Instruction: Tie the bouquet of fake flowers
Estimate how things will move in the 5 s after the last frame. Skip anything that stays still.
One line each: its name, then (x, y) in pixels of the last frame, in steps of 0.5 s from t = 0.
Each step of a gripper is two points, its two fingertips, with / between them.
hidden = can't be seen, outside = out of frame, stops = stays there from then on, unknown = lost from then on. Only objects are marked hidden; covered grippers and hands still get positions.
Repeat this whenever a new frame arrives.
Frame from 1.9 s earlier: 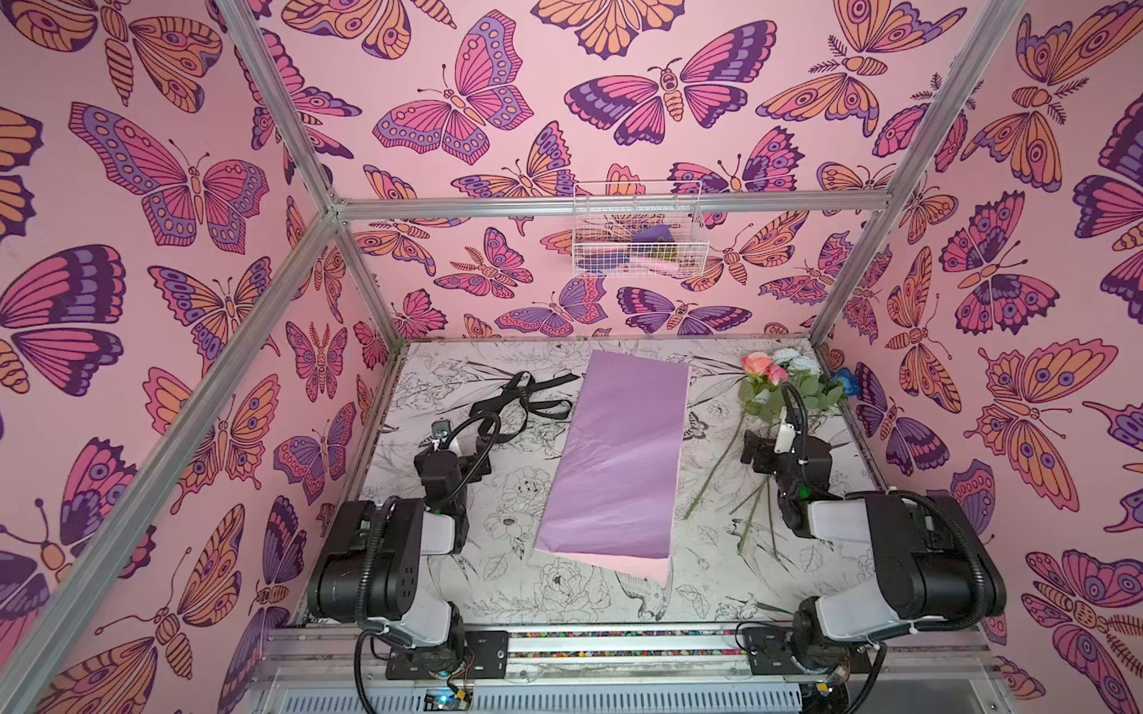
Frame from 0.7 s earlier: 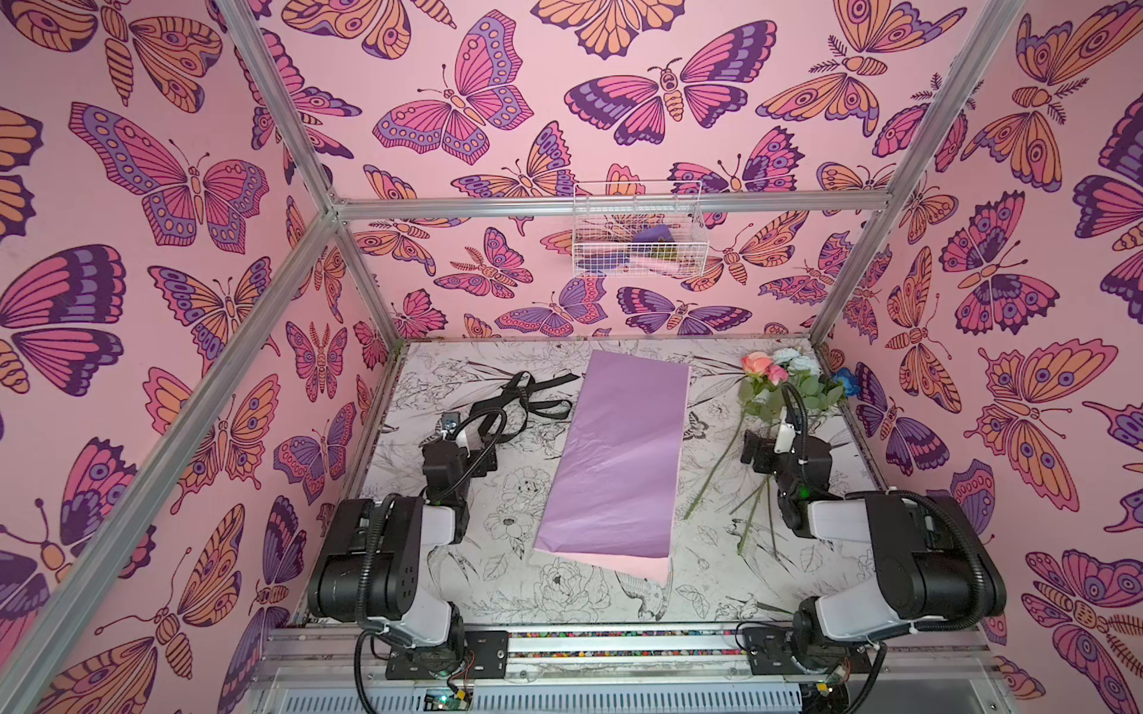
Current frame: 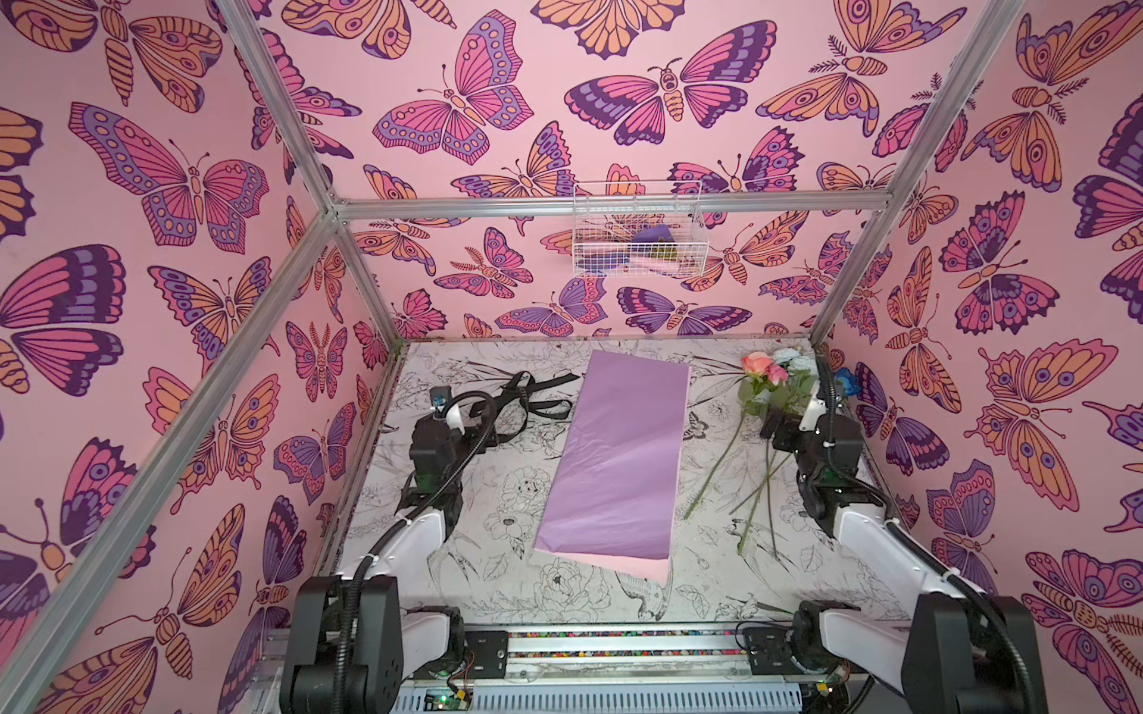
black ribbon: (518, 405) (518, 405) (518, 405) (514, 403) (478, 405) (459, 423) (448, 432) stops
robot's left gripper: (442, 411)/(488, 408) (526, 393)/(562, 390) (542, 382)/(570, 378) (539, 395)/(559, 392) (478, 408)/(493, 401) (460, 434)/(485, 421) (565, 491)/(595, 509) (612, 529)/(627, 567) (636, 538)/(640, 556) (627, 497)/(628, 498) (562, 460)/(563, 460)
robot's right gripper: (770, 405)/(816, 415) (779, 412)/(822, 434) (752, 425)/(796, 443) (738, 427)/(783, 442) (714, 457)/(751, 467) (696, 504)/(731, 514) (709, 507)/(750, 522) (710, 502)/(757, 521) (715, 498)/(761, 520) (692, 493)/(738, 505) (656, 490)/(689, 492)

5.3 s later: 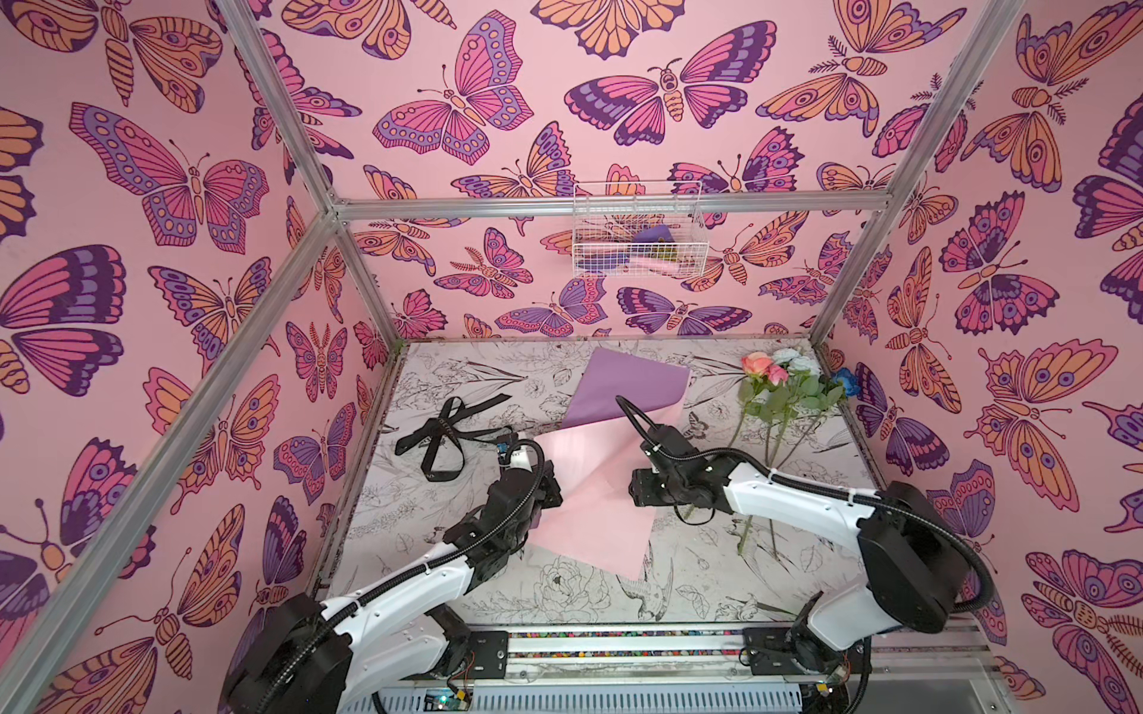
pink and purple wrapping paper: (611, 462) (602, 461) (588, 448) (601, 451) (610, 459) (613, 467) (616, 471) (618, 472) (616, 469) (610, 462) (605, 457)
peach fake rose: (736, 425) (736, 425) (736, 425) (742, 428) (752, 433) stops
robot's left gripper: (549, 462)/(550, 462) (534, 455)/(535, 455) (485, 450)/(486, 449) (484, 445)/(485, 444) (487, 434)/(488, 433) (481, 450)/(482, 449) (481, 463)/(482, 462) (480, 452)/(485, 448) (458, 442)/(481, 420) (444, 419)/(460, 394) (437, 419)/(457, 391)
robot's right gripper: (630, 490)/(654, 489) (621, 495)/(640, 493) (635, 500)/(650, 498) (656, 528)/(673, 527) (654, 550)/(671, 551) (659, 558)/(680, 560) (664, 548)/(690, 550) (643, 469)/(677, 472) (634, 470)/(666, 473) (642, 464)/(669, 469) (646, 481)/(670, 486)

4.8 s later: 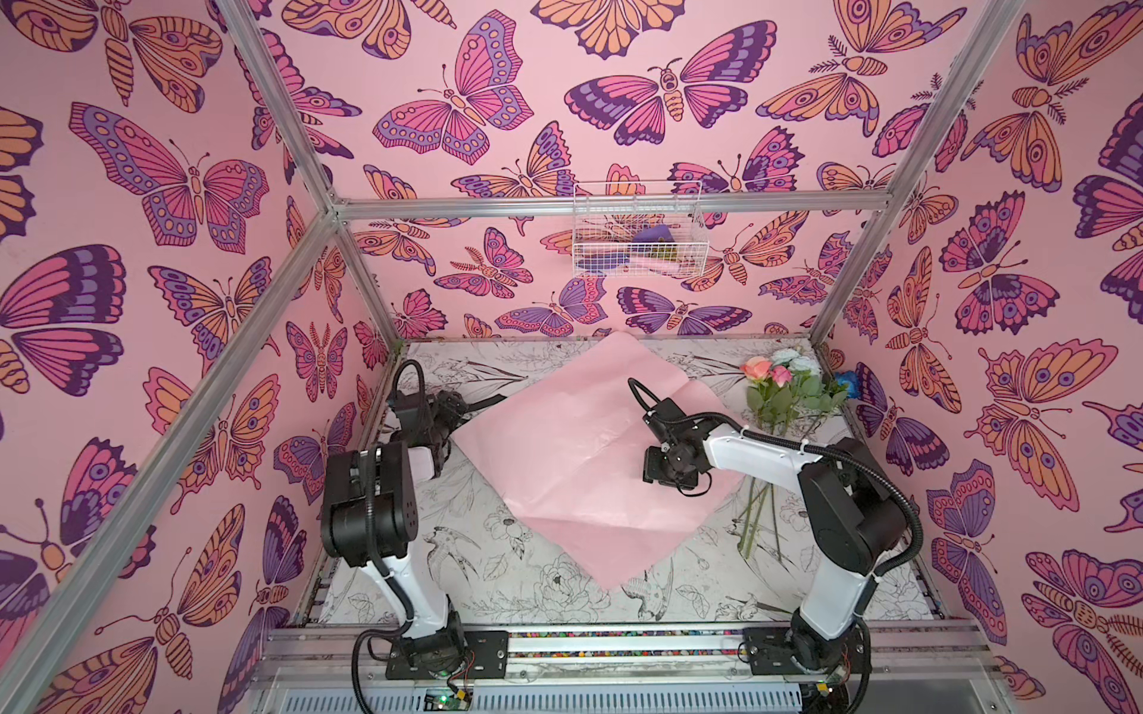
pale blue fake flower: (780, 430) (780, 430) (780, 430) (780, 430) (780, 430) (780, 430) (780, 430) (780, 430) (784, 430) (793, 420) (778, 393)
robot's left gripper: (442, 420)/(458, 395) (480, 425)/(503, 404) (546, 496)/(568, 485) (548, 507)/(568, 497) (549, 508)/(566, 500) (560, 512)/(578, 509) (569, 525)/(584, 524) stops
robot's right gripper: (645, 476)/(670, 481) (648, 482)/(672, 488) (654, 484)/(678, 490) (679, 492)/(704, 501) (732, 475)/(753, 487) (777, 450)/(796, 464) (790, 447)/(808, 461) (777, 441)/(791, 452) (779, 449)/(780, 450) (789, 438)/(790, 439) (776, 408)/(778, 409)

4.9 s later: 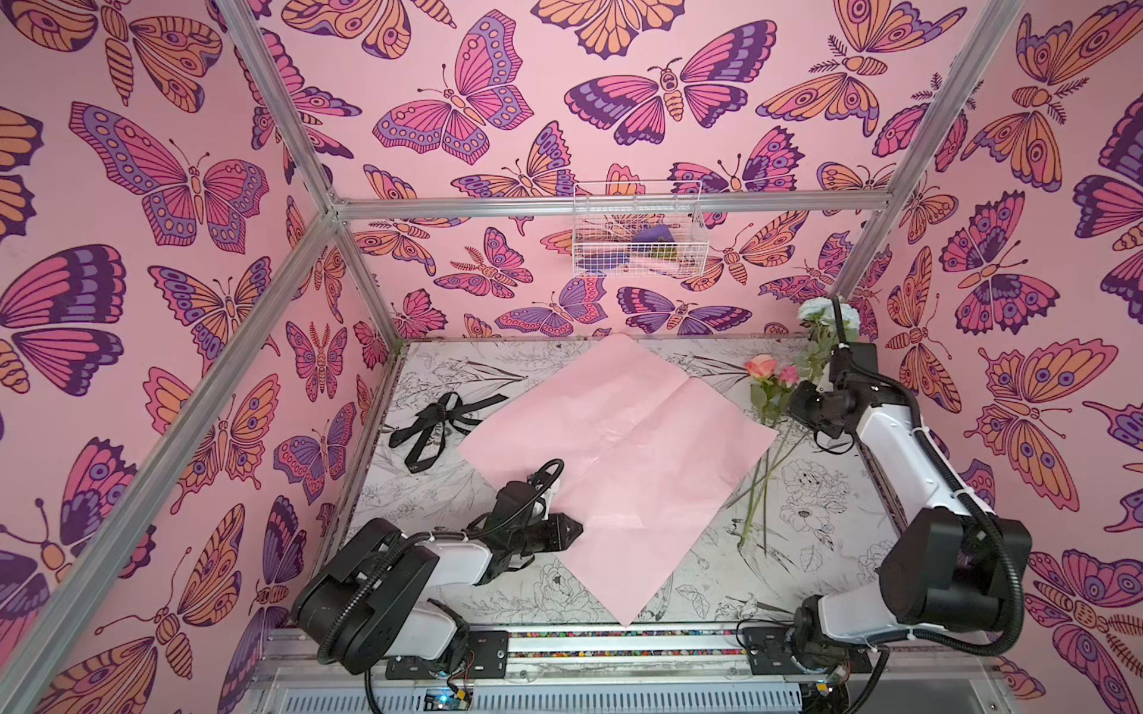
pale blue fake flower: (798, 393) (695, 393) (625, 387) (614, 391) (607, 400) stops
robot's right gripper: (792, 411)/(794, 412) (693, 411)/(695, 411) (625, 401)/(626, 402) (613, 407)/(614, 407) (603, 409)/(611, 412) (618, 402)/(630, 405) (749, 411)/(760, 417) (780, 458)/(788, 464) (766, 483)/(775, 489) (761, 490)/(769, 496) (760, 491)/(763, 493)

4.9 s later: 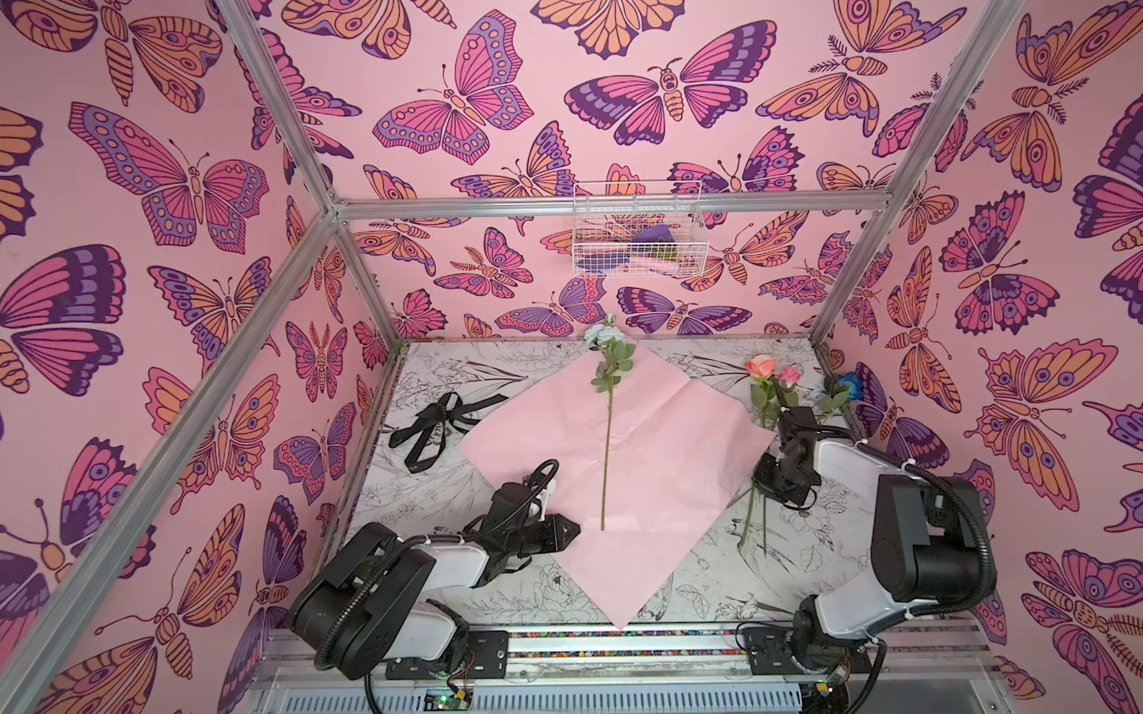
pink fake rose: (773, 443) (777, 446) (755, 391) (667, 398) (637, 405) (625, 413) stops
robot's right gripper: (759, 492)/(764, 495) (762, 485)/(764, 486) (740, 443)/(742, 444) (650, 441)/(651, 442) (624, 445)/(625, 445) (610, 456)/(613, 457) (628, 443)/(640, 447) (737, 439)/(748, 444) (793, 457)/(806, 465) (774, 461)/(789, 471) (769, 471)/(784, 480)

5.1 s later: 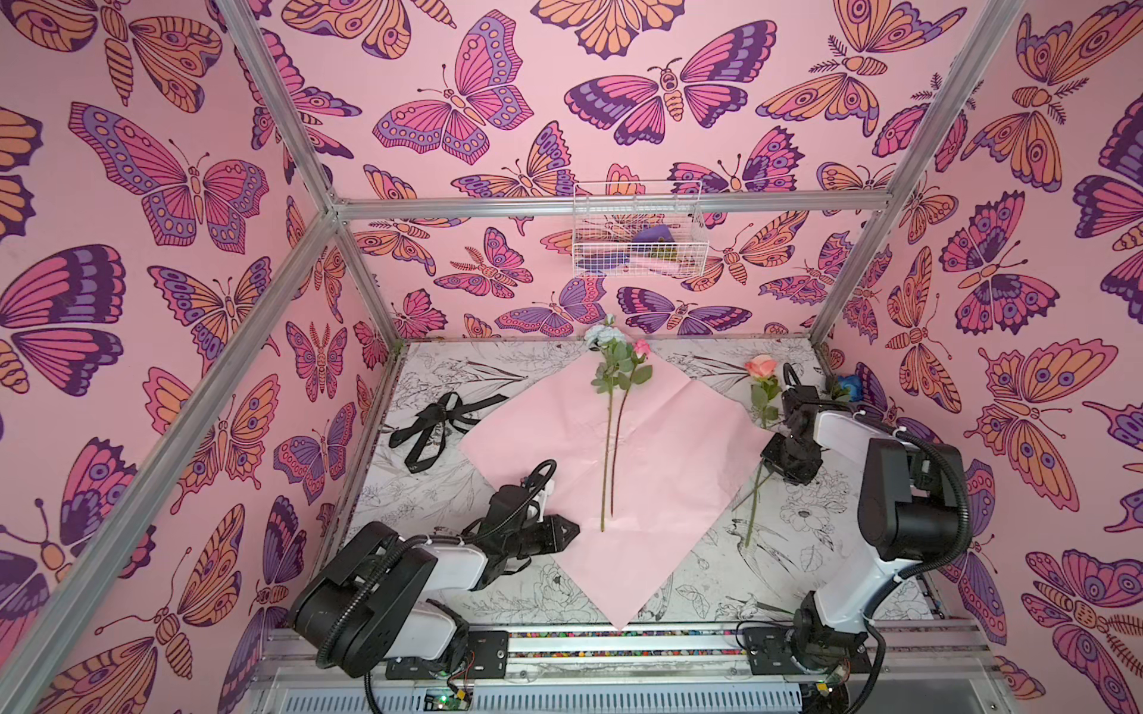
dark blue fake rose: (805, 432) (805, 436) (807, 428) (759, 387) (654, 392) (633, 390) stops
robot's right gripper: (770, 471)/(783, 480) (776, 474)/(778, 475) (784, 459)/(785, 460) (741, 435)/(742, 436) (648, 443)/(649, 443) (629, 433)/(630, 433) (621, 442)/(622, 443) (619, 442)/(629, 444) (684, 415)/(693, 418) (763, 435)/(775, 441) (760, 419)/(779, 425)

